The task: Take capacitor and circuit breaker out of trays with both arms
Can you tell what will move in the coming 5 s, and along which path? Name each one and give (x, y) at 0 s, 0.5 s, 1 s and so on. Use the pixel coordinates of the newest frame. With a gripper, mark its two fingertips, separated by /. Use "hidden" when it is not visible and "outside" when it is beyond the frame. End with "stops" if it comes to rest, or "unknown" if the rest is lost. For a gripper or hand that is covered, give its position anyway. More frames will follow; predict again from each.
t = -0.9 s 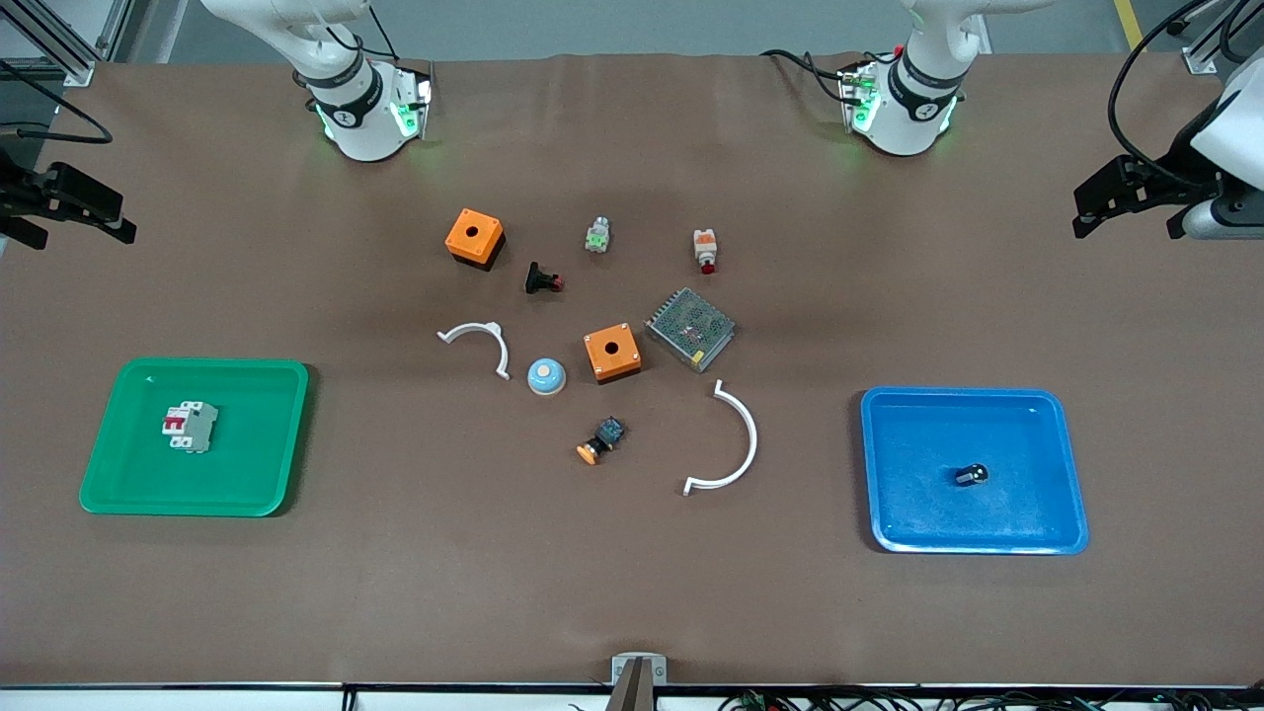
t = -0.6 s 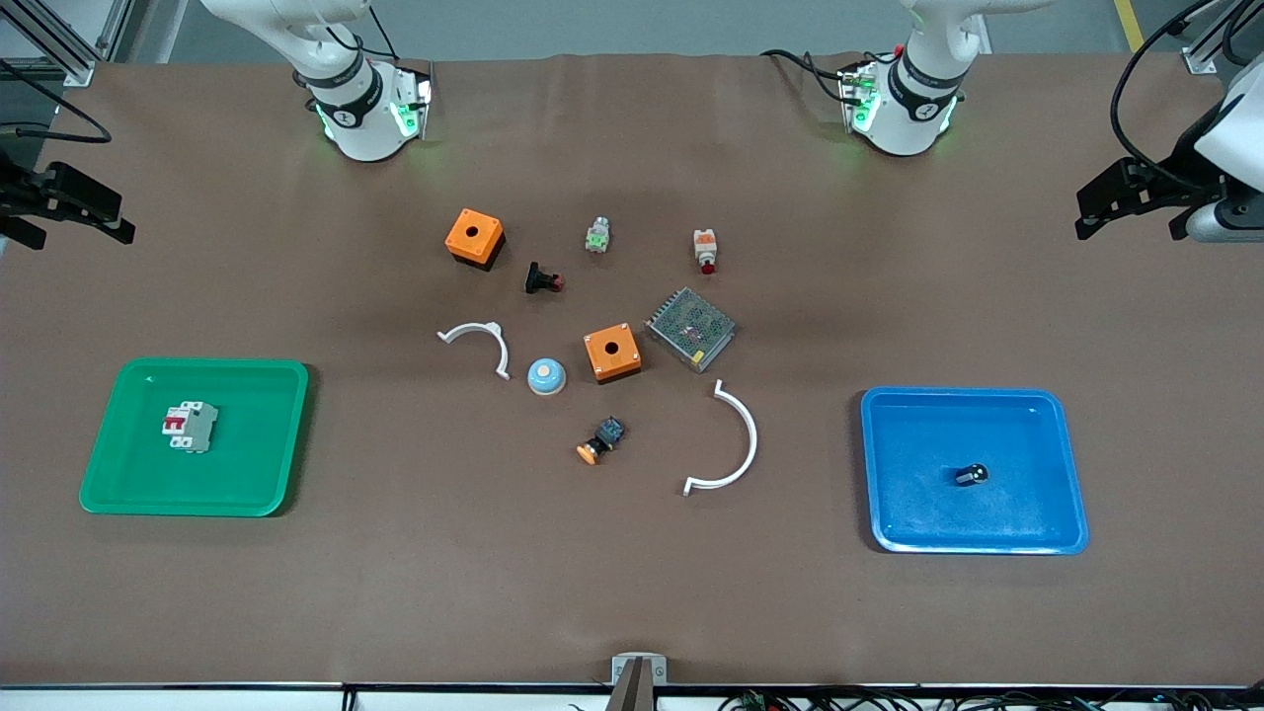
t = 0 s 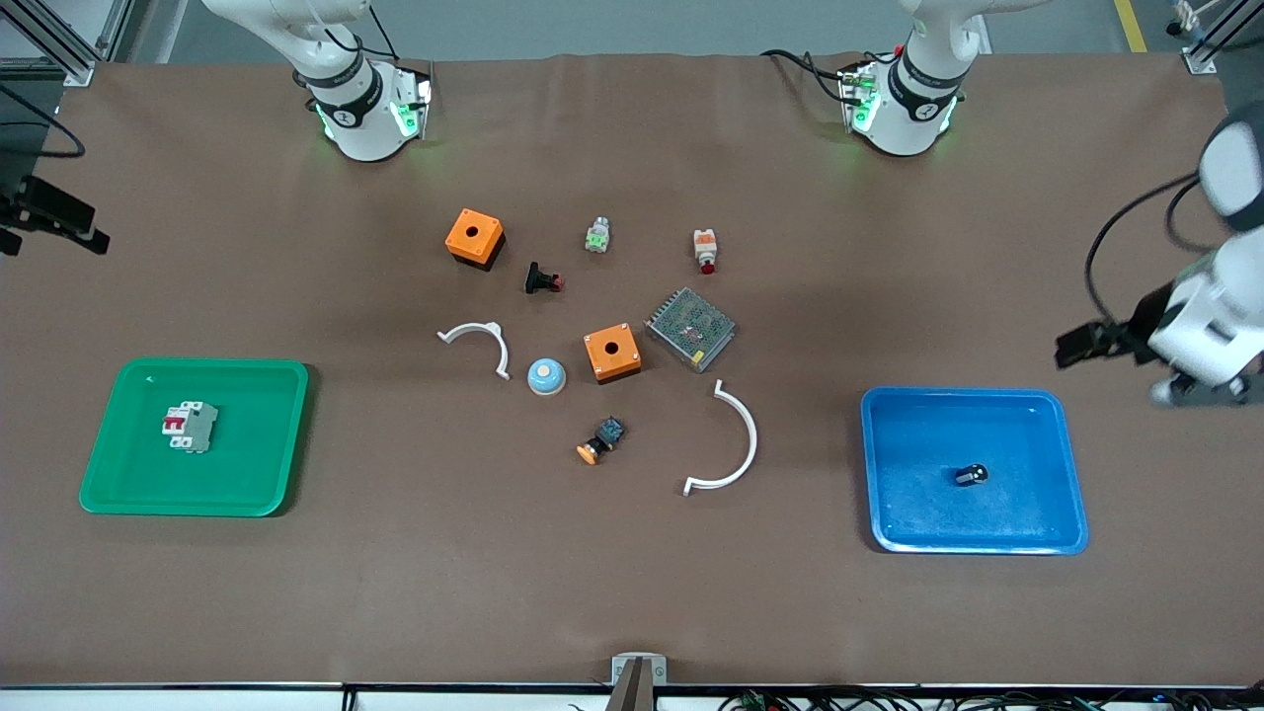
small black capacitor: (970, 474) (970, 474) (970, 474) (970, 474) (945, 464) (868, 432) hidden hidden hidden hidden (679, 397)
white and red circuit breaker: (190, 425) (190, 425) (190, 425) (190, 425) (190, 425) (190, 425) (249, 423) (333, 422) (410, 421) (465, 421) (470, 421)
robot's left gripper: (1062, 360)/(1134, 356) (982, 448)/(1037, 438) (957, 470)/(1001, 463) (959, 477)/(988, 473) (967, 484)/(986, 480) (899, 446)/(920, 441) (749, 394)/(768, 387) (683, 396)/(700, 389) (666, 402)/(687, 393) (686, 430)/(736, 407) (857, 432)/(924, 414)
robot's right gripper: (24, 248)/(105, 247) (72, 386)/(140, 391) (74, 436)/(136, 436) (126, 435)/(180, 434) (149, 432)/(201, 430) (174, 430)/(199, 428) (167, 434)/(190, 432) (264, 428)/(287, 428) (411, 419)/(433, 423) (454, 419)/(476, 423) (443, 424)/(480, 431)

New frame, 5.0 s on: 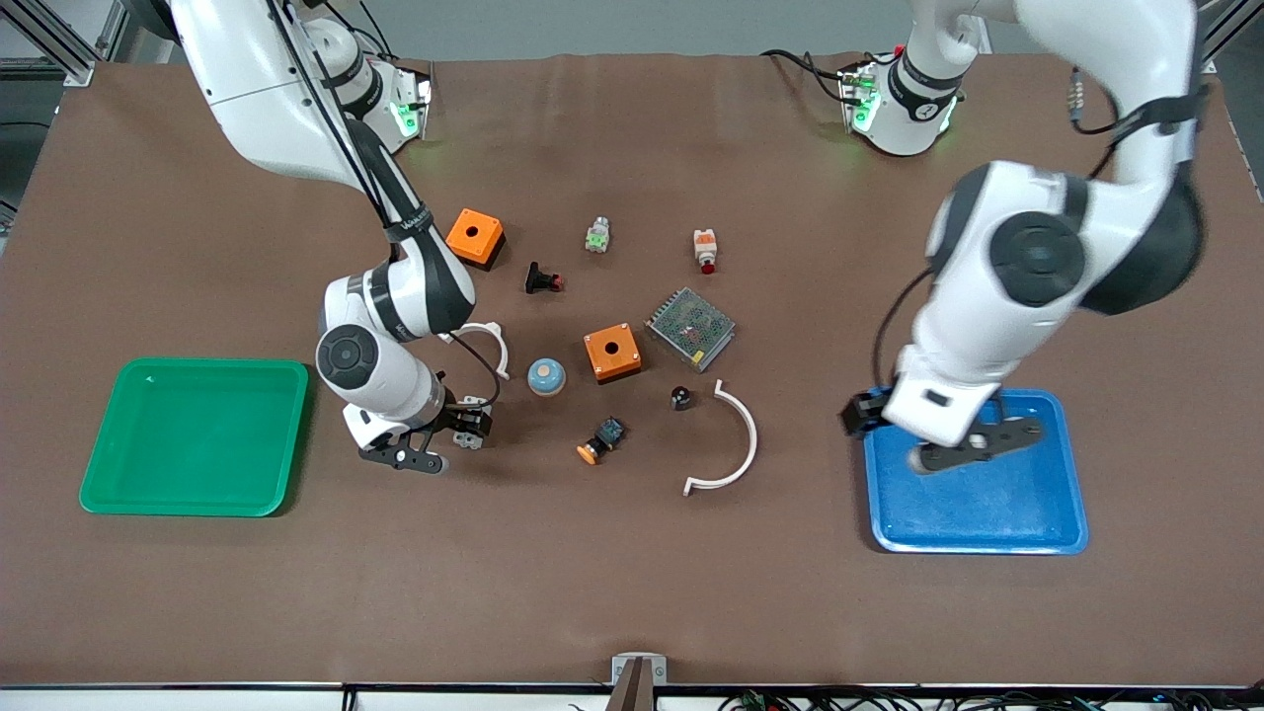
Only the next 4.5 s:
robot's left gripper: (857, 432)/(924, 414) (1025, 388)/(1102, 370) (1114, 296)/(1199, 281) (1125, 237)/(1209, 224) (1124, 224)/(1210, 210) (1081, 222)/(1165, 213) stops
robot's right gripper: (443, 424)/(480, 431) (382, 427)/(438, 434) (231, 398)/(296, 399) (86, 351)/(161, 350) (79, 334)/(155, 333) (71, 281)/(148, 279) (63, 258)/(141, 255) (54, 250)/(133, 247) stops

